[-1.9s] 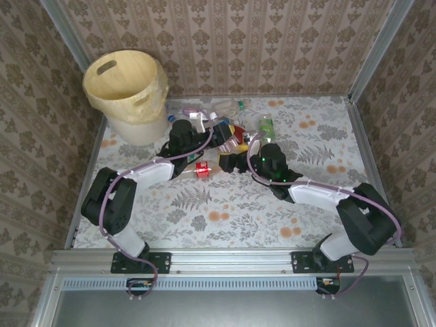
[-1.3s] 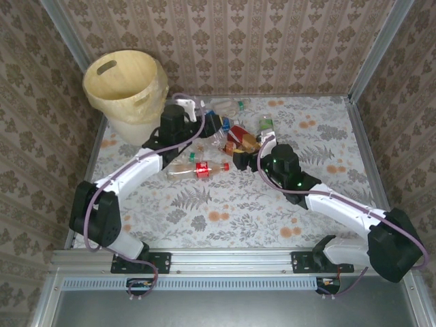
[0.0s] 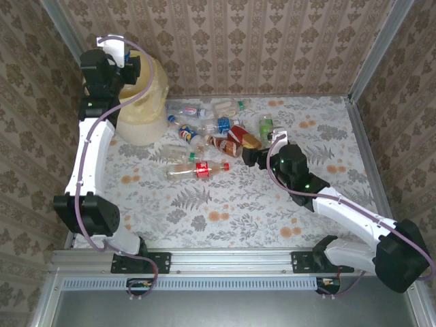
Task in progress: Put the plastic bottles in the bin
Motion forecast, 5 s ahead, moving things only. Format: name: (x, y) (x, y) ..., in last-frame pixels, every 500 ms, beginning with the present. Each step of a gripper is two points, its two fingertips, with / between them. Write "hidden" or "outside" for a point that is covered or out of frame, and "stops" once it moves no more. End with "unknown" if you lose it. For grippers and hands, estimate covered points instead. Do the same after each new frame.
clear bottle with white cap: (127, 67) (112, 74) (115, 76) hidden hidden hidden hidden hidden hidden hidden hidden
green-label bottle: (267, 131) (267, 131) (267, 131) (267, 131) (267, 131) (267, 131) (267, 131) (267, 131) (267, 131) (268, 131) (276, 138)
robot's left gripper: (114, 54)/(133, 56) (104, 61)/(120, 66) (113, 70)/(130, 76) (118, 71)/(139, 78) (138, 62)/(163, 69) (144, 72)/(169, 69) (146, 94)/(170, 87) (135, 115)/(158, 105) (121, 126)/(143, 113) (121, 130)/(143, 117) (131, 131)/(151, 120)
robot's right gripper: (246, 145)/(270, 140) (248, 147)/(271, 142) (247, 149)/(270, 144) (245, 149)/(269, 144) (246, 148)/(270, 144) (248, 151)/(272, 147) (255, 154)/(278, 152) (260, 145)/(281, 146) (261, 135)/(280, 139) (262, 137)/(277, 140) (268, 147)/(280, 148)

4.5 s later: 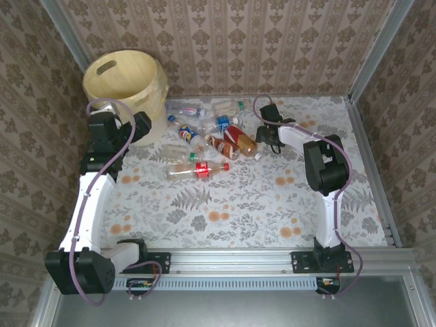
green-label bottle: (268, 131) (276, 138) (279, 145) (252, 146) (237, 144) (232, 144) (227, 145) (219, 142) (198, 122) (163, 94) (135, 70)
robot's left gripper: (121, 130)/(143, 117) (131, 131)/(151, 120) (155, 130)/(174, 120) (206, 130)/(221, 125) (220, 140)/(236, 135) (227, 138)/(237, 135) (225, 140)/(233, 138) (219, 136)/(228, 134) (193, 112)/(204, 109) (152, 70)/(166, 67) (111, 50)/(124, 43)
robot's right gripper: (262, 137)/(277, 140) (269, 147)/(281, 149) (271, 155)/(283, 157) (246, 156)/(257, 155) (230, 153)/(240, 152) (225, 156)/(234, 154) (222, 156)/(239, 149) (241, 147)/(264, 142) (251, 150)/(275, 145) (263, 149)/(288, 148) (264, 150)/(289, 149)

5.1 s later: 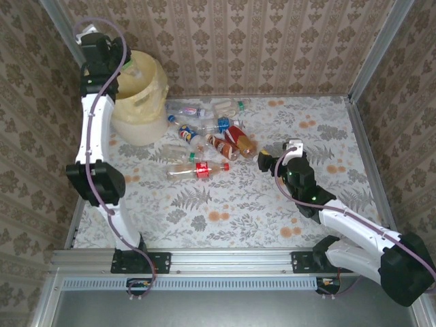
green-label bottle: (127, 64) (133, 73) hidden hidden hidden hidden hidden hidden hidden hidden hidden
red-capped cola bottle: (196, 170) (196, 170) (196, 170) (196, 170) (196, 170) (196, 170) (196, 170) (196, 173) (198, 179) (195, 163) (180, 134)
robot's left gripper: (109, 52)/(121, 44) (112, 64)/(121, 50) (110, 64)/(120, 45) (127, 61)/(146, 46) (163, 95)/(186, 87) (187, 129)/(209, 138) (196, 156)/(209, 175) (199, 165)/(209, 181) (202, 172)/(210, 184) (201, 160)/(209, 169) (184, 127)/(195, 133)
robot's right gripper: (264, 151)/(289, 150) (265, 153)/(290, 152) (266, 152)/(291, 151) (262, 154)/(287, 151) (263, 155)/(287, 153) (262, 157)/(286, 154) (259, 160)/(283, 156) (259, 159)/(283, 156) (259, 159)/(283, 156) (258, 160)/(282, 156) (245, 160)/(267, 151)

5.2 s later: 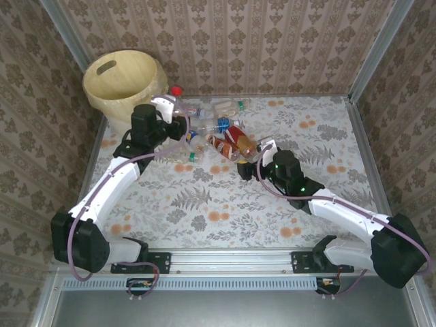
red-capped cola bottle: (173, 123) (134, 77) (111, 52) (110, 51) (120, 59) (134, 70) (125, 85) (123, 88) stops
robot's left gripper: (175, 113)/(187, 117) (131, 63)/(146, 62) (104, 40)/(119, 36) (104, 42)/(118, 39) (115, 56)/(128, 53) (125, 64)/(143, 60) (132, 60)/(154, 56) (159, 69)/(184, 68) (158, 82)/(182, 79) (150, 94)/(174, 89) (144, 98)/(168, 92)
robot's right gripper: (240, 161)/(262, 151) (236, 161)/(258, 150) (238, 160)/(260, 149) (238, 160)/(261, 149) (240, 160)/(263, 149) (241, 161)/(263, 150) (242, 161)/(265, 150) (246, 162)/(269, 153) (248, 161)/(271, 155) (246, 152)/(266, 148) (244, 151)/(260, 148)

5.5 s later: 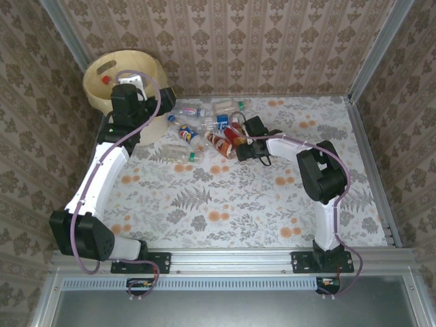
red and gold label bottle: (240, 140) (243, 145) (241, 146) (232, 144) (221, 144) (218, 148) (212, 150) (193, 133) (173, 114) (144, 87) (122, 68)
robot's left gripper: (145, 99)/(169, 92) (152, 108)/(174, 100) (181, 140)/(199, 132) (198, 144)/(212, 136) (212, 136)/(221, 131) (215, 132)/(220, 131) (207, 133)/(216, 132) (192, 124)/(205, 123) (162, 94)/(179, 94) (124, 68)/(143, 63) (97, 45)/(118, 39)
robot's right gripper: (242, 155)/(258, 151) (247, 161)/(259, 158) (245, 166)/(257, 164) (232, 161)/(244, 160) (218, 163)/(227, 161) (215, 166)/(223, 164) (215, 162)/(230, 157) (234, 155)/(254, 148) (238, 153)/(260, 146) stops

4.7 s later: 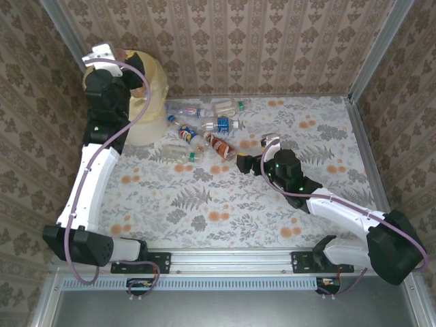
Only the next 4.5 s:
red and gold label bottle: (132, 76) (116, 63) (119, 87) (116, 96) stops
robot's left gripper: (111, 60)/(130, 54) (90, 43)/(110, 36) (96, 67)/(112, 62) (101, 67)/(125, 58) (115, 68)/(138, 59) (153, 77)/(179, 70) (164, 125)/(186, 112) (168, 152)/(185, 137) (170, 163)/(185, 146) (169, 164)/(181, 149)
robot's right gripper: (240, 153)/(262, 147) (241, 153)/(264, 147) (244, 152)/(267, 147) (245, 153)/(268, 147) (247, 151)/(270, 147) (249, 151)/(272, 148) (253, 156)/(276, 153) (255, 156)/(278, 154) stops

